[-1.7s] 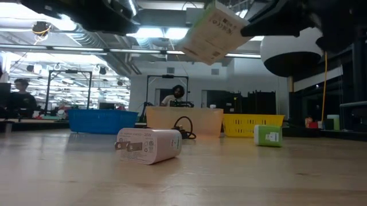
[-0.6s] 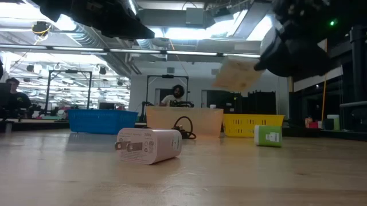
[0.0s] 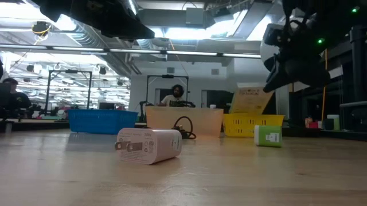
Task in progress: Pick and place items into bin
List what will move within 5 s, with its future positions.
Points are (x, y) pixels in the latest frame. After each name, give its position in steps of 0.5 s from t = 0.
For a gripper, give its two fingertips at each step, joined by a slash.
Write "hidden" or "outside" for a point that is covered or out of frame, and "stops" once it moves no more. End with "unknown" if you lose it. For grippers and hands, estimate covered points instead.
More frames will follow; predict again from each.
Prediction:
white and green product box: (251, 100) (253, 106) (254, 112) (253, 115) stops
robot's left gripper: (154, 35)/(154, 35) (154, 35)/(154, 35) (154, 35)/(154, 35) (154, 35)/(154, 35) (154, 35)/(154, 35) (148, 26)/(148, 26) (116, 45)/(116, 45) (77, 35)/(77, 35) (64, 44)/(64, 44) (50, 36)/(49, 36) (55, 43)/(50, 42)
robot's right gripper: (265, 90)/(265, 90) (267, 100)/(267, 99) (263, 101)/(262, 99) (262, 100)/(262, 98) (258, 92)/(258, 91) (255, 64)/(255, 64) (256, 46)/(256, 46) (256, 55)/(255, 55) (253, 51)/(253, 51) stops

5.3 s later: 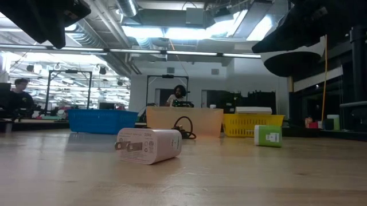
bundled white cable: hidden hidden hidden hidden hidden hidden hidden (90, 55) (97, 49) (108, 39) (123, 45)
robot's left gripper: (61, 48)/(45, 42) (18, 71)/outside outside outside outside outside (29, 107)/(29, 107) (69, 76)/(69, 76) (87, 53)/(87, 53) (103, 48)/(102, 48) (116, 45)/(116, 45)
robot's right gripper: (253, 50)/(253, 50) (253, 51)/(253, 51) (254, 52)/(254, 52) (253, 53)/(252, 53) (252, 54)/(252, 54) (252, 54)/(252, 54) (253, 55)/(252, 55) (253, 55)/(253, 56) (253, 55)/(252, 55) (252, 55)/(252, 55) (247, 42)/(247, 42)

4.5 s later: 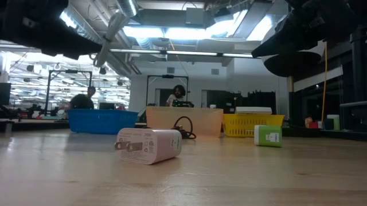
bundled white cable: (108, 39) (123, 45) (137, 50) (160, 60) (181, 81) (182, 96) hidden hidden hidden hidden hidden
robot's left gripper: (103, 48)/(102, 48) (116, 45)/(116, 45) (125, 53)/(125, 53) (153, 67)/(153, 67) (173, 84)/(173, 84) (172, 102)/(172, 102) (172, 106)/(171, 108) (172, 78)/(172, 81) (153, 56)/(153, 56) (140, 56)/(140, 56) (139, 51)/(139, 51)
robot's right gripper: (252, 55)/(252, 55) (247, 42)/(247, 42) (232, 36)/(232, 36) (226, 52)/(226, 52) (226, 56)/(226, 56) (227, 59)/(227, 59) (229, 63)/(229, 63) (231, 68)/(231, 68) (238, 77)/(238, 77) (249, 81)/(248, 82) (260, 67)/(258, 73)

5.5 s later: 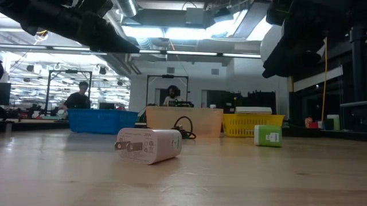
green wall charger: (268, 136) (268, 136) (268, 136) (268, 136) (267, 133) (266, 125) (237, 66) (219, 30) (219, 20) (222, 16) (222, 16)
robot's left gripper: (140, 51)/(140, 51) (140, 51)/(140, 51) (139, 52)/(139, 51) (139, 52)/(139, 51) (139, 52)/(139, 51) (139, 52)/(139, 51) (139, 52)/(139, 51) (139, 49)/(139, 49) (141, 61)/(140, 61) (156, 52)/(156, 51) (160, 35)/(160, 34)
robot's right gripper: (266, 69)/(264, 77) (274, 108)/(272, 111) (272, 130)/(271, 131) (275, 146)/(273, 145) (274, 146)/(273, 145) (273, 134)/(271, 134) (241, 72)/(240, 77) (214, 31)/(213, 36) (219, 26)/(217, 30) (220, 21)/(218, 26) (220, 20)/(218, 25)

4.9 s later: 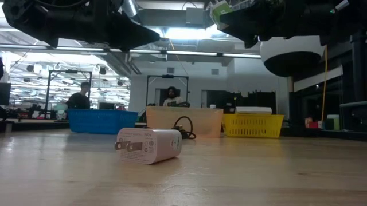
green wall charger: (222, 15) (221, 17) (203, 18) (176, 16) (167, 15) (167, 17) (166, 19) (155, 23) (137, 29) (118, 43) (110, 57)
robot's left gripper: (160, 37)/(160, 36) (161, 37)/(159, 32) (161, 29)/(160, 20) (161, 27)/(160, 18) (161, 27)/(160, 16) (174, 23)/(174, 14) (175, 26)/(175, 18) (168, 25)/(168, 20) (144, 28)/(143, 23) (124, 40)/(122, 37) (114, 61)/(116, 59)
robot's right gripper: (220, 20)/(218, 25) (219, 21)/(217, 26) (198, 26)/(196, 30) (172, 19)/(172, 24) (165, 20)/(165, 24) (165, 22)/(165, 26) (165, 25)/(165, 28) (164, 26)/(165, 32) (169, 27)/(169, 33) (178, 35)/(178, 35) (185, 45)/(185, 45)

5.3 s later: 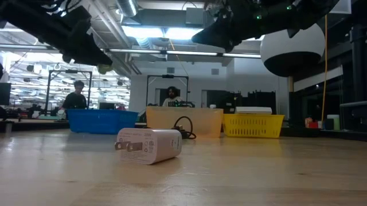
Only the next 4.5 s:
green wall charger: (104, 65) (102, 78) (100, 94) (96, 108) (96, 110) (96, 112) (96, 113) stops
robot's left gripper: (108, 65)/(111, 63) (105, 79)/(109, 78) (102, 95)/(108, 95) (99, 105)/(106, 106) (99, 108)/(106, 110) (98, 110)/(106, 112) (100, 108)/(107, 110) (100, 108)/(107, 110) (98, 107)/(108, 110) (104, 103)/(113, 106)

